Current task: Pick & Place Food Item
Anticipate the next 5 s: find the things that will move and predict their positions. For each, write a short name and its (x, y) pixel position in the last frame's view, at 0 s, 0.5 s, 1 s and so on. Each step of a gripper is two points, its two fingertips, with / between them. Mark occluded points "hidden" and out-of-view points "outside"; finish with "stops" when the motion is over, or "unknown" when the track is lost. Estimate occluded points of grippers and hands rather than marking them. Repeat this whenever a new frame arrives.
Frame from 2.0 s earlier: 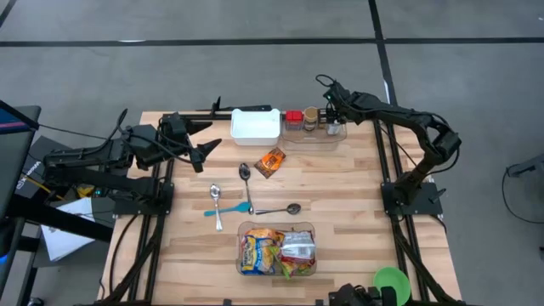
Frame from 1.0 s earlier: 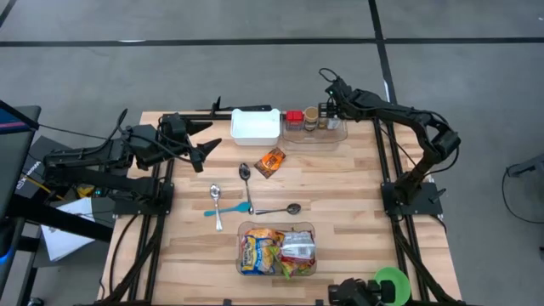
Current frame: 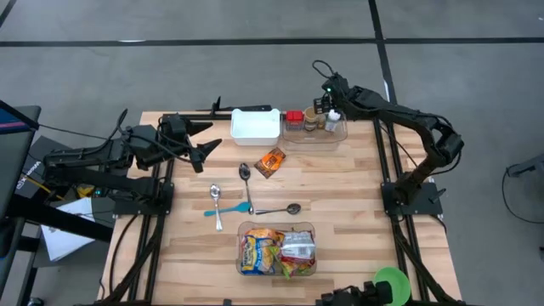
robot's left gripper: (213, 124)/(222, 139) (214, 124)/(222, 140) (215, 126)/(222, 142) (215, 126)/(222, 142) (215, 126)/(222, 142) (215, 126)/(222, 142) (215, 127)/(223, 143) (218, 132)/(225, 149) (225, 149)/(230, 169) (235, 165)/(237, 184) (261, 173)/(263, 190)
robot's right gripper: (325, 102)/(338, 101) (328, 118)/(333, 117) (330, 123)/(330, 123) (335, 121)/(335, 121) (336, 119)/(336, 119) (338, 122)/(338, 122) (339, 120)/(339, 120) (313, 145)/(315, 144) (302, 177)/(306, 168) (300, 191)/(303, 181) (296, 191)/(298, 184)

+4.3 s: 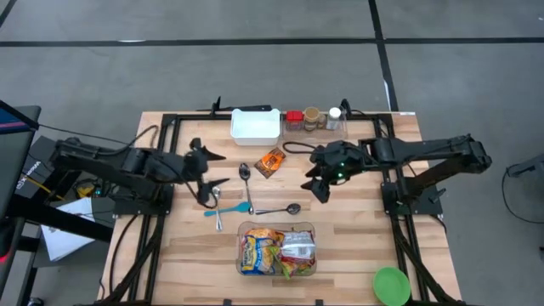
robot's left gripper: (226, 158)/(229, 178) (252, 173)/(253, 191) (263, 170)/(270, 183) (267, 174)/(273, 183) (269, 173)/(274, 181) (268, 174)/(271, 178) (271, 185)/(271, 185) (276, 176)/(277, 177) (262, 169)/(267, 174) (252, 172)/(258, 176) (252, 173)/(258, 176)
robot's right gripper: (301, 187)/(305, 176) (297, 192)/(300, 184) (294, 190)/(296, 183) (293, 185)/(295, 178) (294, 174)/(296, 168) (298, 173)/(300, 167) (299, 175)/(301, 169) (299, 179)/(301, 172) (300, 182)/(301, 176) stops

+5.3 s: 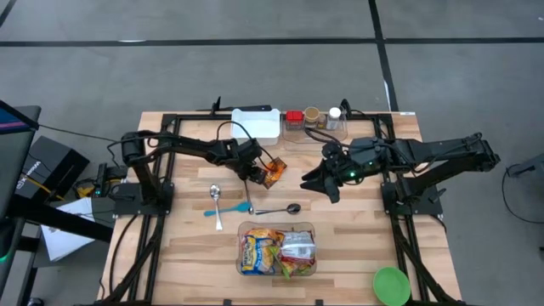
orange sauce packet: (272, 173) (273, 173) (274, 173) (275, 173) (277, 173) (281, 167) (290, 155) (299, 141) (304, 126) (301, 128) (298, 130)
robot's left gripper: (253, 174)/(259, 178) (256, 177)/(261, 179) (256, 178)/(261, 180) (257, 181)/(259, 182) (262, 179)/(262, 179) (275, 173)/(275, 173) (288, 169)/(288, 169) (297, 135)/(297, 135) (302, 122)/(302, 122) (301, 123)/(301, 123) (298, 126)/(298, 126)
robot's right gripper: (301, 186)/(302, 179) (302, 186)/(303, 180) (302, 187)/(303, 180) (303, 187)/(304, 180) (303, 187)/(304, 180) (303, 188)/(304, 180) (306, 184)/(307, 178) (317, 169)/(318, 163) stops

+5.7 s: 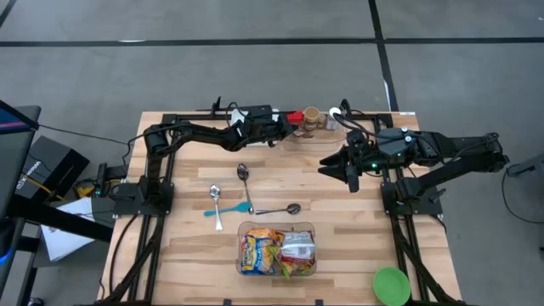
bright silver spoon: (217, 207) (217, 207) (217, 207) (217, 207) (217, 207) (217, 207) (217, 207) (217, 207) (217, 207) (218, 207) (232, 190)
robot's left gripper: (297, 127)/(297, 127) (296, 125)/(298, 122) (293, 113)/(295, 112) (274, 136)/(274, 141) (240, 160)/(242, 167) (207, 167)/(212, 168) (203, 175)/(207, 177) (212, 185)/(216, 187) (210, 184)/(216, 186) (211, 190)/(214, 191) (230, 180)/(230, 180)
robot's right gripper: (319, 170)/(320, 163) (319, 169)/(320, 162) (318, 168)/(320, 161) (318, 168)/(320, 161) (317, 164)/(318, 157) (316, 161)/(317, 154) (316, 161)/(317, 154) (316, 160)/(317, 154) (316, 159)/(317, 152) (315, 151)/(317, 145) (316, 151)/(318, 145)

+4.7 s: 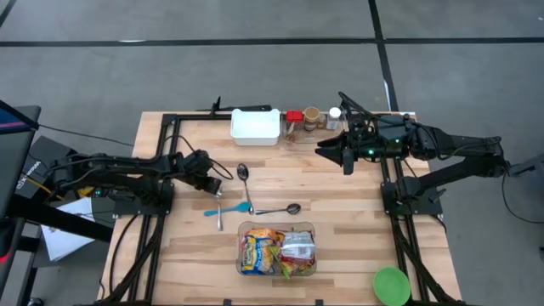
bright silver spoon: (218, 207) (242, 180) (249, 138) (257, 124) (258, 124) (256, 126) (255, 128) (254, 128) (255, 125) (259, 128) (260, 131)
robot's left gripper: (215, 190)/(215, 190) (239, 168)/(239, 168) (231, 122)/(231, 122) (242, 116)/(242, 116) (238, 120)/(238, 120) (238, 121)/(238, 121) (237, 122)/(238, 121) (238, 122)/(239, 120) (239, 119)/(241, 116) (239, 119)/(241, 115) (254, 114)/(257, 113)

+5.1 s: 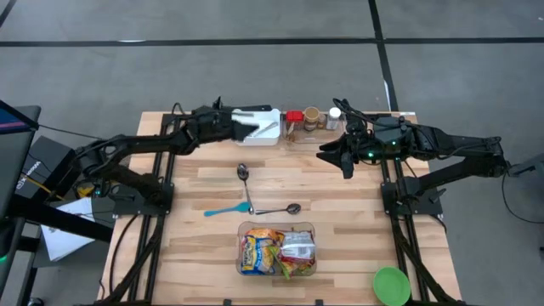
large dark steel spoon: (246, 187) (246, 187) (247, 188) (248, 188) (249, 185) (253, 168) (254, 153) (254, 138) (254, 132) (255, 127) (255, 124)
robot's left gripper: (258, 124)/(259, 125) (234, 162)/(237, 163) (233, 165)/(237, 166) (240, 170)/(244, 171) (242, 171)/(243, 171) (245, 152)/(245, 152) (243, 137)/(243, 137) (238, 128)/(238, 128) (241, 124)/(241, 124) (238, 121)/(238, 121) (232, 120)/(232, 120)

